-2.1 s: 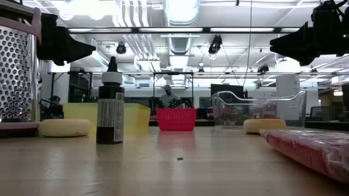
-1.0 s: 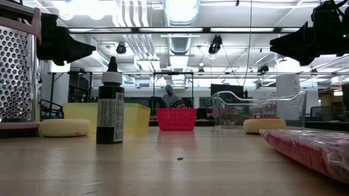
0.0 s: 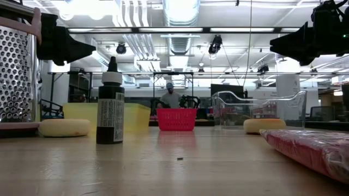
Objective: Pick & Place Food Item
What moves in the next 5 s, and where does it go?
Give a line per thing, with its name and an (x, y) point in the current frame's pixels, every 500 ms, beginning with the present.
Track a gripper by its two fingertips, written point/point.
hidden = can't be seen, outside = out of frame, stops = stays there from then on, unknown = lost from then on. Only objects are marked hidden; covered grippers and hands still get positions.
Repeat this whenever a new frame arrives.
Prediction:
robot's left gripper: (93, 53)/(96, 49) (93, 53)/(96, 49) (93, 53)/(96, 49) (93, 53)/(96, 49) (92, 44)/(95, 42) (90, 15)/(92, 11) (100, 18)/(100, 14) (101, 11)/(97, 5) (105, 11)/(100, 3) (109, 16)/(103, 9) (113, 25)/(108, 19)

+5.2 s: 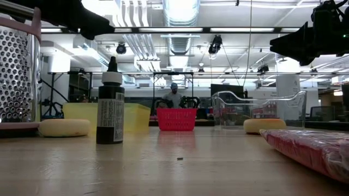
robot's left gripper: (115, 30)/(110, 24) (119, 32)/(112, 26) (117, 30)/(110, 24) (117, 20)/(110, 14) outside outside outside outside outside outside outside

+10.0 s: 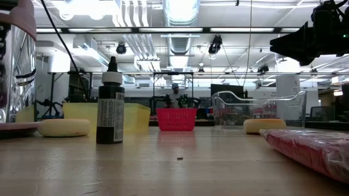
red squeeze bottle: hidden hidden hidden (127, 23) (131, 48) (131, 72) (127, 87) (128, 95) (129, 100) (129, 103) (133, 105)
robot's left gripper: outside outside outside (130, 16)/(132, 13) (135, 44)/(138, 41) (122, 63)/(125, 61) (116, 78)/(120, 77) (119, 89)/(123, 87) (121, 92)/(125, 90) (121, 86)/(124, 84) (129, 94)/(132, 93)

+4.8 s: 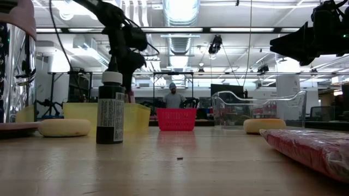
red squeeze bottle: (131, 103) (135, 107) (135, 111) stops
robot's left gripper: (125, 92)/(128, 91) (131, 96)/(134, 95) (128, 103)/(131, 102) (127, 104)/(131, 102) (125, 102)/(130, 100) (130, 86)/(135, 83) (139, 71)/(139, 69) (144, 66)/(138, 64) (133, 54)/(120, 48) (130, 65)/(112, 60) (119, 56)/(95, 46)

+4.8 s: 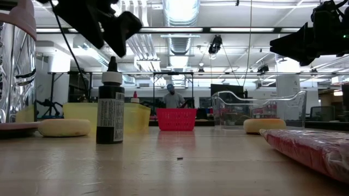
black squeeze bottle: (111, 106) (111, 106) (111, 106) (111, 106) (113, 106) (115, 106) (124, 87) (132, 69) (135, 60) (134, 67) (124, 90)
robot's left gripper: (124, 56)/(103, 48) (124, 53)/(101, 43) (126, 73)/(104, 66) (127, 85)/(107, 80) (127, 88)/(109, 83) (123, 87)/(112, 85) (126, 81)/(116, 77) (139, 52)/(134, 47) (135, 49)/(135, 46) (132, 57)/(135, 56) (123, 81)/(127, 80)

